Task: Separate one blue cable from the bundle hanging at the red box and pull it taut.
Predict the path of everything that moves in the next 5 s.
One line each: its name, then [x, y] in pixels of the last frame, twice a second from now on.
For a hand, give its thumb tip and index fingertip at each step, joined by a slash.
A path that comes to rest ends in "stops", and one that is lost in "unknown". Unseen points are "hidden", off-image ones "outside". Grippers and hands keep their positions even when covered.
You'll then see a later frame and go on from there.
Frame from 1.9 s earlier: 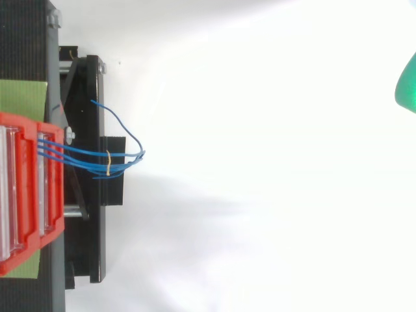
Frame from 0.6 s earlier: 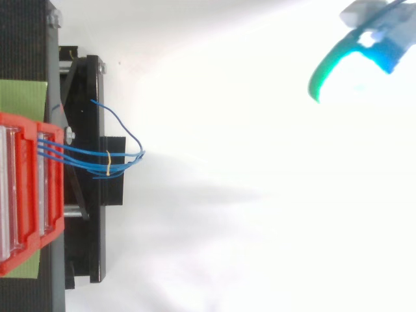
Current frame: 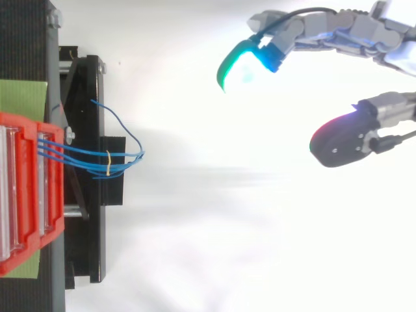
blue cable: [112, 155] [112, 155] [112, 155] [112, 155] [112, 155] [112, 157] [120, 162] [124, 156] [116, 150] [112, 147] [117, 148]
blue cable: [117, 160] [117, 160] [117, 160] [117, 160] [117, 160] [118, 163] [125, 175] [130, 177] [122, 173] [117, 171] [121, 177]
blue cable: [98, 169] [98, 169] [98, 169] [98, 169] [98, 169] [98, 171] [105, 180] [108, 181] [104, 180] [102, 178] [103, 185]
yellow rubber band: [109, 162] [109, 162] [109, 162] [109, 162] [109, 162] [108, 166] [111, 175] [122, 181] [121, 181] [119, 180] hidden
robot hand with glowing fingertips: [312, 149]/[228, 92] [227, 149]/[164, 93] [193, 153]/[135, 102] [167, 164]/[115, 118] [151, 185]/[107, 146] [141, 218]/[97, 175] [133, 228]/[103, 194] [129, 222]/[118, 201] [125, 209]/[116, 198] [120, 200]/[112, 197] [112, 208]/[107, 206]

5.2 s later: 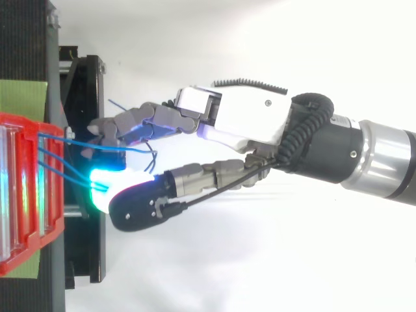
blue cable: [120, 149] [130, 149] [135, 146] [135, 145] [135, 144] [134, 138] [134, 133] [135, 133] [135, 131] [130, 135] [125, 139]
blue cable: [124, 181] [133, 194] [137, 198] [138, 196] [137, 194] [136, 192] [136, 187] [136, 196] [133, 202] [132, 195] [130, 187]
blue cable: [103, 190] [109, 207] [112, 216] [112, 212] [112, 209] [111, 208] [111, 204] [110, 203] [109, 206] [106, 199] [104, 191]
yellow rubber band: hidden [121, 207] [125, 216] hidden hidden [122, 211] hidden hidden [125, 213] [126, 204] [127, 195]
robot hand with glowing fingertips: [109, 214]/[106, 213] [117, 237]/[114, 224] [129, 256]/[114, 224] [120, 241]/[114, 223] [117, 233]/[115, 221] [127, 240]/[116, 216] [113, 209]/[115, 211] [117, 219]/[119, 209] [136, 241]/[123, 206] [134, 221]/[126, 198] [133, 202]/[129, 189]

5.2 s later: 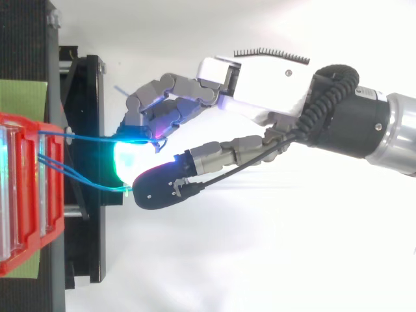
blue cable: [124, 140] [124, 131] [125, 122] [125, 117] [129, 124] [132, 126] [140, 119] [151, 107] [153, 99] [150, 88] [149, 77]
robot hand with glowing fingertips: [132, 194]/[130, 186] [131, 155]/[131, 169] [132, 156]/[133, 159] [146, 175]/[131, 155] [143, 161]/[128, 147] [144, 155]/[127, 145] [159, 150]/[144, 142] [178, 133]/[164, 134] [180, 99]/[172, 125] [177, 71]/[175, 107] [181, 49]/[178, 88]

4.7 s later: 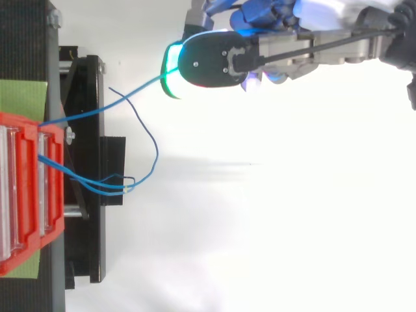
blue cable: [150, 83] [148, 74] [148, 77] [148, 81] [149, 86] [150, 96] [150, 107] [150, 112] [150, 109] [150, 116] [150, 117]
robot hand with glowing fingertips: [177, 63]/[177, 99] [183, 40]/[178, 81] [183, 43]/[178, 81] [182, 46]/[178, 81] [183, 53]/[181, 85] [187, 66]/[188, 94] [193, 74]/[191, 100] [194, 80]/[192, 109] [193, 78]/[191, 111] [193, 86]/[191, 111] [193, 88]/[192, 112]

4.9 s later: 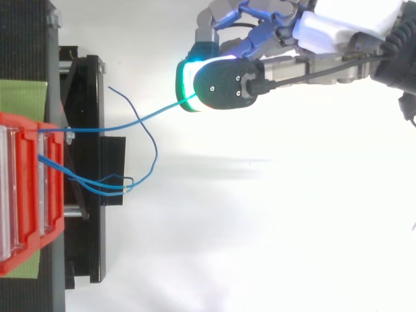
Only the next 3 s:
blue cable: [150, 116] [150, 120] [150, 124] [149, 130] [148, 139] stops
robot hand with glowing fingertips: [193, 87]/[192, 111] [193, 93]/[193, 113] [194, 99]/[194, 115] [193, 106]/[192, 122] [192, 118]/[191, 132] stops

